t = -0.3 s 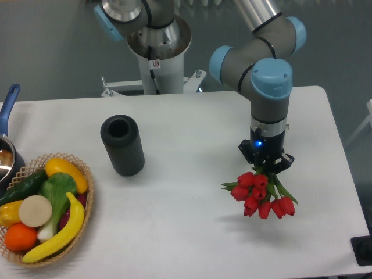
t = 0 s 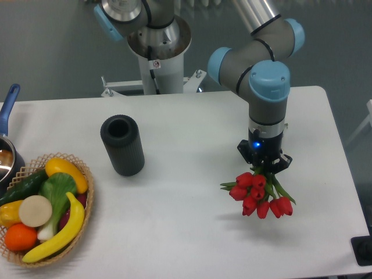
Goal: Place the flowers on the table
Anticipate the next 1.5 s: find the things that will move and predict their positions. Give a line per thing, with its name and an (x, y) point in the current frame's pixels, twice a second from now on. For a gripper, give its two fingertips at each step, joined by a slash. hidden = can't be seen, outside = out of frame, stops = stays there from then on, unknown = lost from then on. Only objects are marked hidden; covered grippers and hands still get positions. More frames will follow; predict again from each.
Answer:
red tulip bouquet: (262, 185) (251, 190) (244, 197) (242, 201)
gripper: (266, 177)/(260, 175) (259, 183)/(252, 180) (259, 191)/(238, 180) (267, 191)/(238, 176)

